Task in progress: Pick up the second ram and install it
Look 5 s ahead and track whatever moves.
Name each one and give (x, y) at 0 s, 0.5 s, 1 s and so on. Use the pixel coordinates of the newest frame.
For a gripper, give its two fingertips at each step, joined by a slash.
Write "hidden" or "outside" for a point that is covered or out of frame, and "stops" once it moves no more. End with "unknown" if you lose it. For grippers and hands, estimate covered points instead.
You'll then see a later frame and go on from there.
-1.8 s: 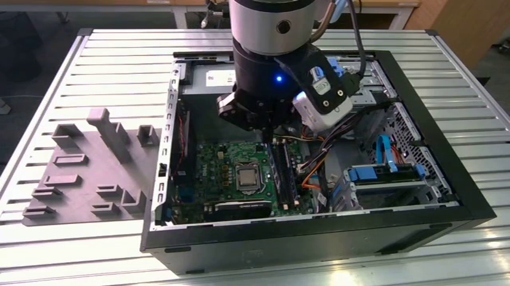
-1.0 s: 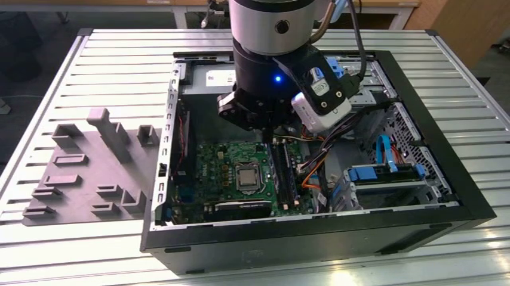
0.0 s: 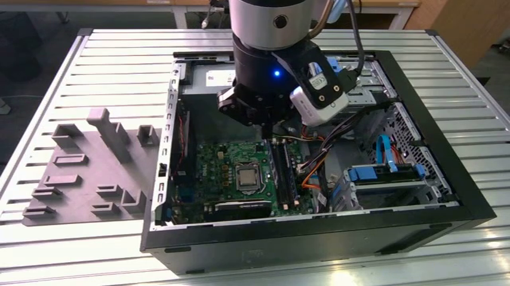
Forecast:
RAM stick: (273, 164) (274, 163) (275, 163) (277, 163) (279, 163) (281, 163) (284, 163) (286, 164) (289, 163) (292, 163) (293, 162)
gripper: (267, 135)/(266, 136) (267, 134)/(266, 134) (268, 134)/(267, 134) (271, 135)/(270, 135) (272, 135)/(271, 135) (274, 135)/(273, 135) (276, 135)/(275, 136) (279, 136)/(278, 136) (282, 136)/(281, 136) (285, 136)/(284, 136) (287, 136)/(286, 136)

